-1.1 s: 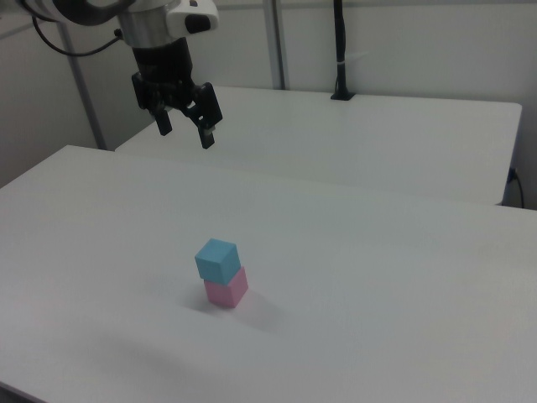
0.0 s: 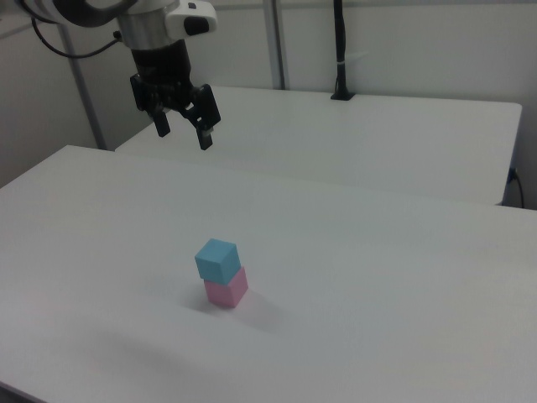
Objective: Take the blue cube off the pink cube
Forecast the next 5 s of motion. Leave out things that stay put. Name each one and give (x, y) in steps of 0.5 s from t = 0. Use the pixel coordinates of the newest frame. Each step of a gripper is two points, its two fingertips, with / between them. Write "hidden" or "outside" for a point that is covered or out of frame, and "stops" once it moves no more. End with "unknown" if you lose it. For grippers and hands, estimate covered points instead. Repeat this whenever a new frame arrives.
blue cube: (218, 261) (218, 261) (218, 261) (218, 261) (226, 264) (247, 271) (263, 294) (275, 328) (282, 342) stops
gripper: (207, 147)/(168, 136) (220, 184)/(176, 179) (230, 236)/(192, 227) (231, 256)/(197, 247) (230, 267)/(204, 261) (248, 265)/(223, 261) (287, 316)/(258, 310) (300, 350)/(266, 345) (315, 352)/(269, 344) (295, 311)/(252, 300) (225, 208)/(195, 194)

